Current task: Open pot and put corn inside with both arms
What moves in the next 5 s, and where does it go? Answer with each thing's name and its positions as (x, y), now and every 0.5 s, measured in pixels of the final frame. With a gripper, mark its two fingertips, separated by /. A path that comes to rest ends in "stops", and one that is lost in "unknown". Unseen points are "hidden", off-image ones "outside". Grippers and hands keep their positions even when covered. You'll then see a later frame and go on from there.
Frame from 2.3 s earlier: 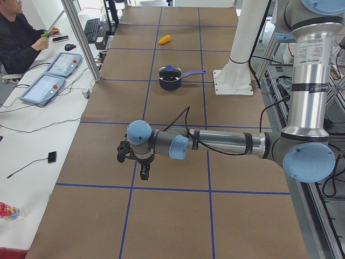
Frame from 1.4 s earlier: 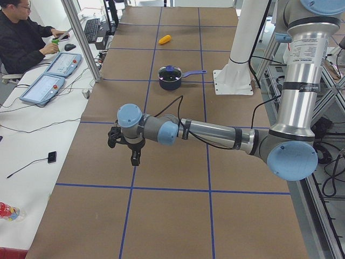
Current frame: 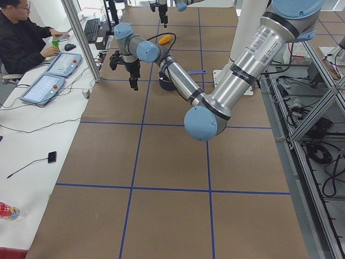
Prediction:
robot's left gripper: (136, 90)/(139, 79) (142, 82)/(144, 71) (144, 79)/(147, 69) (146, 79)/(149, 69) (147, 80)/(150, 70) (148, 80)/(151, 70) (148, 80)/(151, 70) (148, 80)/(151, 71) (148, 80)/(151, 71) (148, 78)/(151, 69) (154, 73)/(157, 65)
robot's right gripper: (166, 28)/(163, 24) (165, 33)/(162, 29) (167, 37)/(162, 33) (167, 39)/(163, 35) (168, 40)/(163, 36) (168, 41)/(164, 38) (169, 42)/(164, 38) (169, 42)/(165, 39) (167, 40)/(164, 38) (164, 38)/(162, 37) (161, 37)/(159, 35)

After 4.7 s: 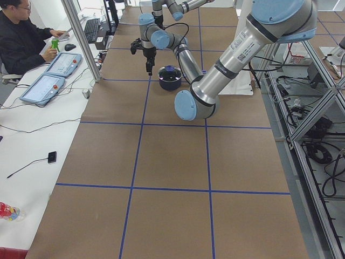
robot's left gripper: (150, 76)/(153, 67) (157, 72)/(159, 63) (158, 73)/(160, 64) (162, 72)/(164, 63) (164, 73)/(166, 64) (166, 73)/(168, 65) (169, 74)/(171, 66) (171, 73)/(173, 66) stops

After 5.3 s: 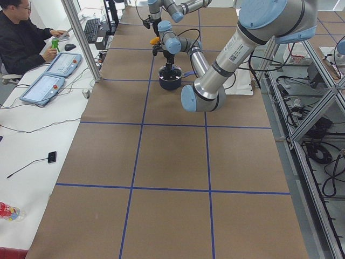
glass pot lid with blue knob: (170, 73) (170, 73) (170, 73) (170, 73) (169, 72) (168, 71) (164, 72) (158, 73) (153, 76) (150, 80) (146, 84)
yellow corn cob: (156, 40) (156, 41) (156, 41) (156, 41) (156, 41) (156, 42) hidden hidden hidden hidden (163, 66)
robot's left gripper: (171, 73)/(173, 65) (170, 73)/(172, 65) (170, 73)/(172, 65) (170, 73)/(172, 66) (170, 72)/(172, 66) (169, 71)/(171, 65) (164, 69)/(166, 63) (158, 71)/(160, 64) (152, 76)/(155, 69) (147, 82)/(150, 75) (145, 84)/(148, 77)
robot's right gripper: (162, 42)/(159, 40) (162, 43)/(160, 41) (162, 43)/(160, 41) (162, 43)/(160, 41) (162, 43)/(160, 41) (162, 43)/(160, 41) (162, 43)/(159, 41) (162, 45)/(160, 43) (166, 51)/(164, 49) (168, 58)/(166, 56) (169, 67)/(167, 65)

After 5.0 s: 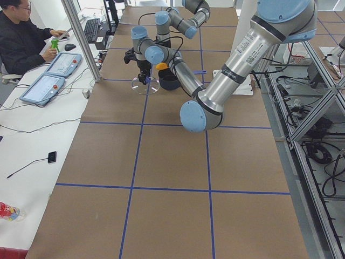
glass pot lid with blue knob: (146, 85) (145, 90) (145, 98) (149, 114) (152, 131) (153, 138) (154, 140) (155, 142) (155, 144) stops
yellow corn cob: (163, 66) (167, 73) (170, 78) stops
robot's left gripper: (145, 84)/(148, 77) (145, 87)/(149, 79) (143, 98)/(148, 91) (147, 116)/(152, 109) (151, 131)/(156, 123) (151, 139)/(156, 131) (154, 141)/(158, 133) (154, 142)/(158, 133) (154, 143)/(158, 134) (151, 141)/(157, 129) (137, 142)/(145, 129)
robot's right gripper: (169, 67)/(167, 65) (171, 71)/(167, 67) (169, 68)/(162, 63) (161, 61)/(156, 56) (160, 59)/(154, 54) (159, 59)/(154, 54) (159, 59)/(154, 54) (159, 58)/(153, 54) (158, 58)/(152, 53) (158, 57)/(153, 52) (156, 45)/(151, 40)

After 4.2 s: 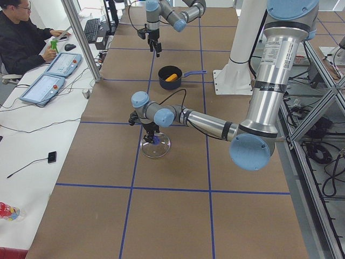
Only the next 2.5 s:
robot's left gripper: (153, 143)/(158, 133) (148, 140)/(155, 128) (132, 147)/(140, 133) (122, 167)/(131, 150) (122, 178)/(130, 161) (124, 182)/(132, 164)
robot's right gripper: (158, 58)/(152, 53) (159, 55)/(153, 50) (153, 39)/(148, 34) (149, 21)/(146, 16) (156, 8)/(156, 2) (166, 4)/outside

